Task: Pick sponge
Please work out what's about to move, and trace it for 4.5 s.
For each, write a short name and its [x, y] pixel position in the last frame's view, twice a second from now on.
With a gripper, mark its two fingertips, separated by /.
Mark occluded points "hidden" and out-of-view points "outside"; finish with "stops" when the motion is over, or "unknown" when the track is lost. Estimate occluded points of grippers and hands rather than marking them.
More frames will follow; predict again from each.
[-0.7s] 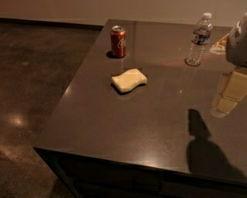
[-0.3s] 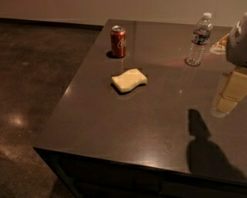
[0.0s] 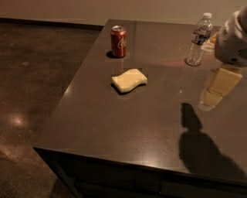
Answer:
yellow sponge: [129, 81] [129, 81] [129, 81] [129, 81] [129, 81] [129, 81] [129, 80] [133, 74] [137, 66] [139, 57]
robot gripper: [204, 108]/[203, 48] [175, 98]/[179, 46] [154, 92]/[161, 47] [139, 91]/[147, 51] [130, 94]/[138, 58] [129, 92]/[134, 63] [127, 90]/[130, 68] [131, 84]/[133, 66] [135, 75]/[136, 58] [138, 68]/[138, 49]

